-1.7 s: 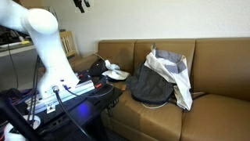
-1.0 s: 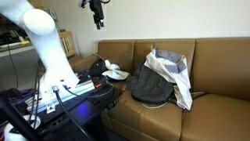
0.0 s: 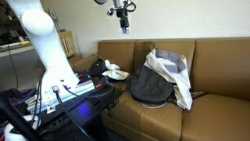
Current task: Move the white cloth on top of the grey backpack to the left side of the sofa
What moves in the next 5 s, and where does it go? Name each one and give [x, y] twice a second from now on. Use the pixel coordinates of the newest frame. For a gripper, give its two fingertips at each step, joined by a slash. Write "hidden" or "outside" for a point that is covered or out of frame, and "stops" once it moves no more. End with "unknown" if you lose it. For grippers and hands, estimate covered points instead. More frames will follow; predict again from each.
white cloth with grey stripes: [172, 72] [172, 72] [172, 72] [172, 72] [172, 72] [172, 72] [172, 72] [172, 72] [172, 71] [168, 62] [160, 45]
gripper: [128, 33]/[125, 33] [140, 36]/[137, 35] [141, 37]/[137, 36] [155, 38]/[149, 38] [159, 37]/[153, 38] [157, 41]/[149, 42] [159, 47]/[152, 49] [157, 50]/[153, 50] [158, 50]/[158, 50] [154, 29]/[154, 29] outside

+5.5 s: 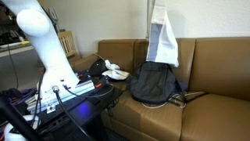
white cloth with grey stripes: [161, 28] [141, 16] [139, 42] [138, 51] [136, 60] [131, 63] [125, 65] [108, 68] [102, 70] [103, 70] [103, 68]
gripper: outside outside outside [132, 1]/[132, 1] [110, 28]/[110, 28] [101, 44]/[101, 44] [94, 40]/[94, 40] [84, 38]/[84, 38] [85, 40]/[85, 40] [82, 33]/[82, 33] [91, 35]/[91, 35]

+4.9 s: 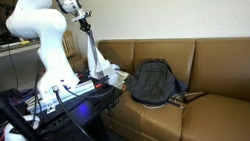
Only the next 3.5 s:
white cloth with grey stripes: [102, 67] [104, 68] [106, 70] [108, 70] stops
gripper: [89, 35]/[89, 35] [96, 34]/[96, 34] [95, 28]/[94, 28] [102, 26]/[99, 28] [100, 37]/[95, 39] [100, 33]/[95, 34] [100, 35]/[95, 36] [98, 34]/[92, 36]

